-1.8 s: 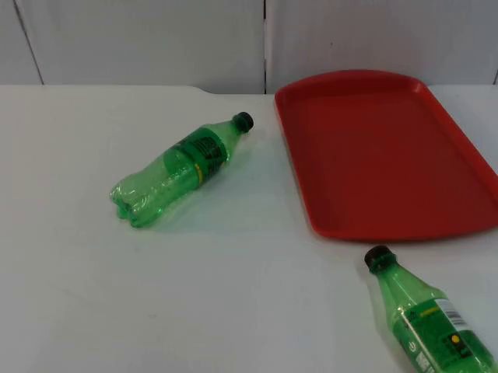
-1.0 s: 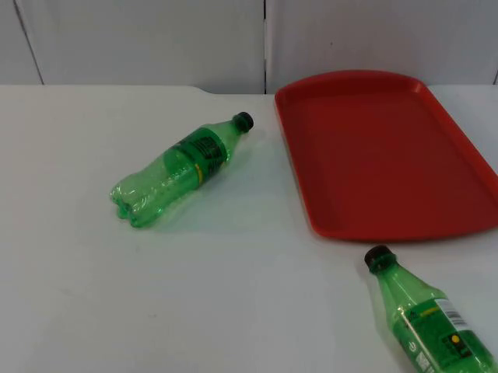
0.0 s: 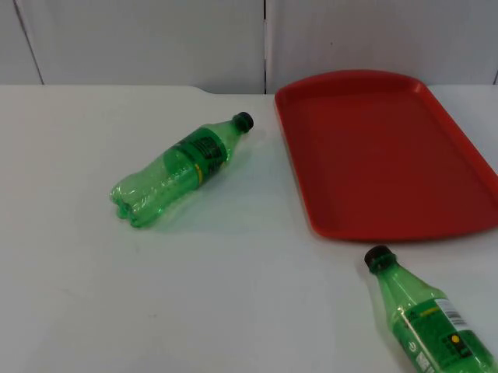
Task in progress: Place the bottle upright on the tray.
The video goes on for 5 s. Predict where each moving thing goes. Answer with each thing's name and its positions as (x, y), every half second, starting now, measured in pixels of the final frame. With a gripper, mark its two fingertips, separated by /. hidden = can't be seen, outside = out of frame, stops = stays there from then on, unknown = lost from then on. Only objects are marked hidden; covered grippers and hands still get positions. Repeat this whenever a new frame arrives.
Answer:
robot's left gripper: outside outside outside outside outside outside outside outside (85, 17)/(146, 23) (150, 71)/(194, 88) (172, 120)/(213, 139)

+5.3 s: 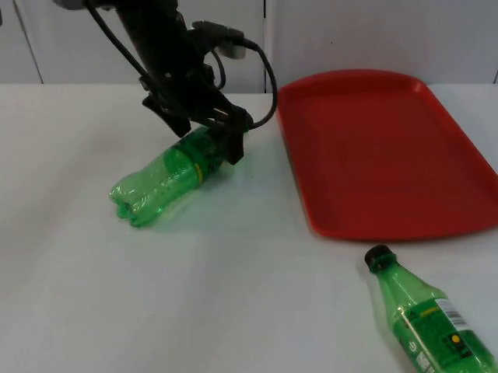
green plastic bottle: (179, 171) (178, 171) (180, 171) (178, 170) (173, 162) hidden hidden hidden hidden hidden hidden
robot's left gripper: (190, 132)/(230, 153) (189, 156)/(227, 179) (192, 152)/(226, 173) (194, 160)/(214, 172) (198, 111)/(221, 122) outside outside outside outside outside outside

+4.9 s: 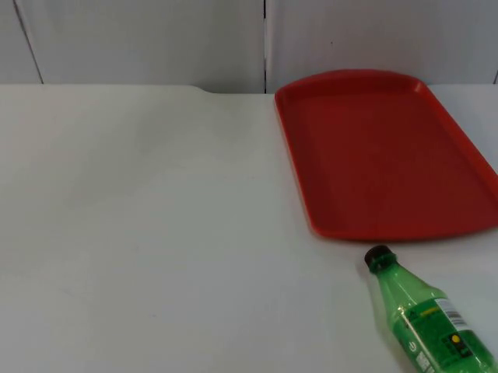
green plastic bottle: hidden hidden (303, 8) (324, 21) (329, 42) (327, 67) (326, 72) stops
robot's left gripper: outside outside outside outside (331, 2)/(357, 13) (329, 36)/(353, 47) (330, 41)/(355, 53) (326, 43)/(360, 59) (327, 44)/(370, 68) (324, 46)/(360, 69) (298, 60)/(323, 85)

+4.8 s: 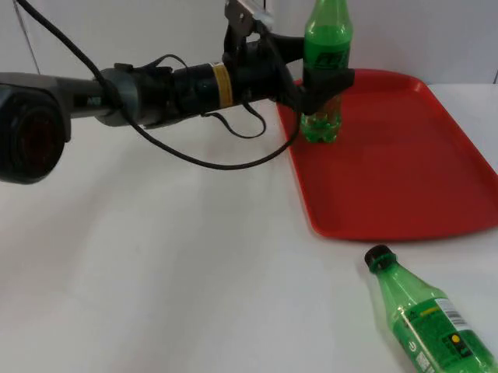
robot's left gripper: (315, 52)/(344, 77) (277, 53)/(299, 79) outside/(253, 4) outside outside outside outside outside outside outside outside

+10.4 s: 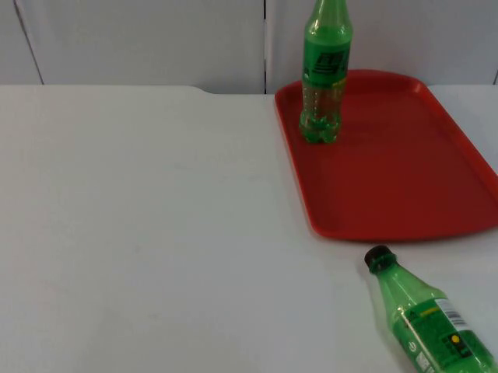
robot's right gripper: outside outside outside outside outside outside (424, 304)/outside (368, 322)/(445, 304) (379, 346)/(456, 328) (387, 335)/(463, 319) (391, 331)/(466, 315)

